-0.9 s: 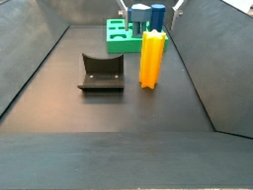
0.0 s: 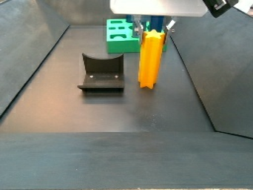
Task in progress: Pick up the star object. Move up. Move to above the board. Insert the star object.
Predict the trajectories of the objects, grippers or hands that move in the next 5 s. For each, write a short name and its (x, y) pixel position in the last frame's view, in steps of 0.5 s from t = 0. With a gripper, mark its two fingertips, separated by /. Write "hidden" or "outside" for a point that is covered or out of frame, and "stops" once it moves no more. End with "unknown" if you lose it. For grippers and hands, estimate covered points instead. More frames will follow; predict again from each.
yellow star peg: (151, 60) (148, 57) (148, 58) (150, 43) (148, 28) (147, 15) (147, 5) (144, 2) (146, 1) (150, 1) (154, 1)
gripper: (145, 43)/(159, 43) (142, 41)/(156, 42) (142, 42)/(156, 42) (144, 24)/(159, 25) (141, 1)/(157, 2) outside outside outside outside outside outside

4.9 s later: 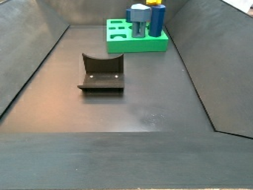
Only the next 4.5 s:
yellow star peg: (154, 1) (154, 1) (155, 2) (156, 5) (155, 6) (154, 8) (154, 8) (154, 8) (153, 9) (150, 12)
grey-blue pronged peg: (140, 20) (140, 20) (140, 20) (140, 20) (140, 20) (140, 20) (136, 19) (134, 19) (136, 19) (133, 20)
gripper: outside outside outside outside outside outside outside outside outside (150, 2)/(156, 3)

